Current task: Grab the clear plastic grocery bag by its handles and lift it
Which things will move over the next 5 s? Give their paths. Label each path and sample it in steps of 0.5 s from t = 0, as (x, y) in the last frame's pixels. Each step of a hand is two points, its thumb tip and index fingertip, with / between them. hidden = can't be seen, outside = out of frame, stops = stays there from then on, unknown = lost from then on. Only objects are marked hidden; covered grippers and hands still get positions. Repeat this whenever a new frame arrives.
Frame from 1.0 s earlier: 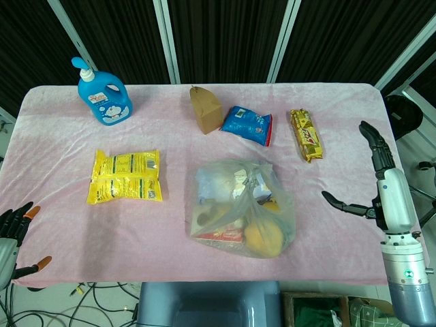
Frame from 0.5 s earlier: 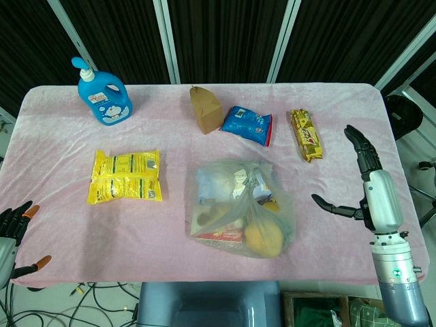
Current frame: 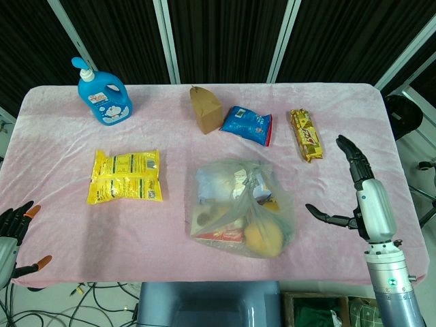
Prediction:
clear plastic grocery bag: (240, 208) (240, 208) (240, 208) (240, 208) (240, 208) (240, 207) (240, 208) (240, 207) (240, 208) (238, 206) (225, 193)
right robot hand: (306, 204)/(339, 135) (281, 231)/(299, 168) (270, 236)/(287, 177) (260, 240)/(272, 183) (246, 236)/(254, 183) (231, 229)/(236, 180) (215, 225)/(219, 174) (213, 214)/(211, 174) (223, 193)/(221, 184) (226, 181)/(223, 175) (207, 160)/(202, 149)

